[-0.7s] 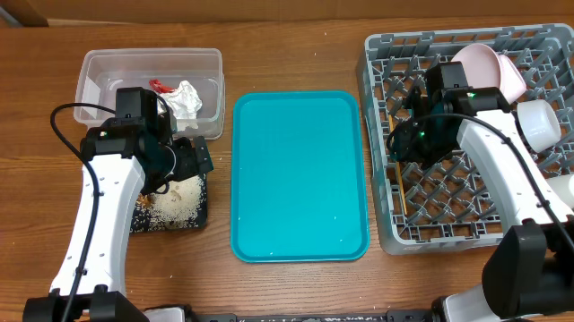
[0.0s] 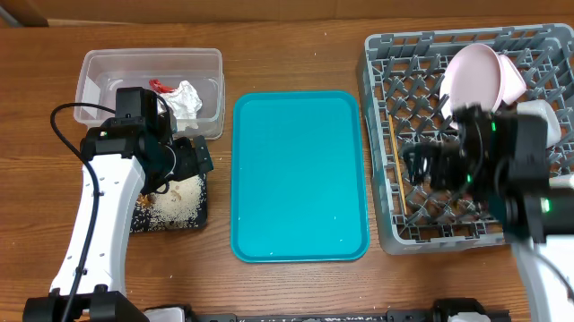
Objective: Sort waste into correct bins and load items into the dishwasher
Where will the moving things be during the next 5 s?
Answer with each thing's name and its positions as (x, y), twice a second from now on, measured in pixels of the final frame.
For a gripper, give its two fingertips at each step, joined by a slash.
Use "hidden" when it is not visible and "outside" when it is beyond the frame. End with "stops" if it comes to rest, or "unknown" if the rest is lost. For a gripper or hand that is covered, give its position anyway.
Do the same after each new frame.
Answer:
robot's right gripper: (400, 161)/(448, 159) (403, 190)/(451, 192) (402, 186)/(450, 190) (404, 172)/(452, 175) (412, 180)/(462, 178) (410, 176)/(461, 169) (413, 179)/(464, 173) (410, 185)/(458, 181) stops

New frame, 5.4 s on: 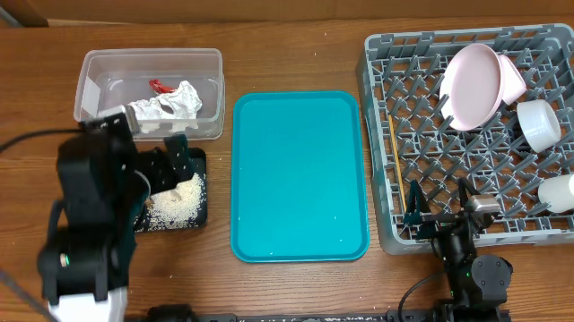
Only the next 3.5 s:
robot's left gripper: (133, 153)/(183, 139) (151, 177)/(197, 171) (145, 185)/(191, 179) (154, 193)/(198, 186) stops

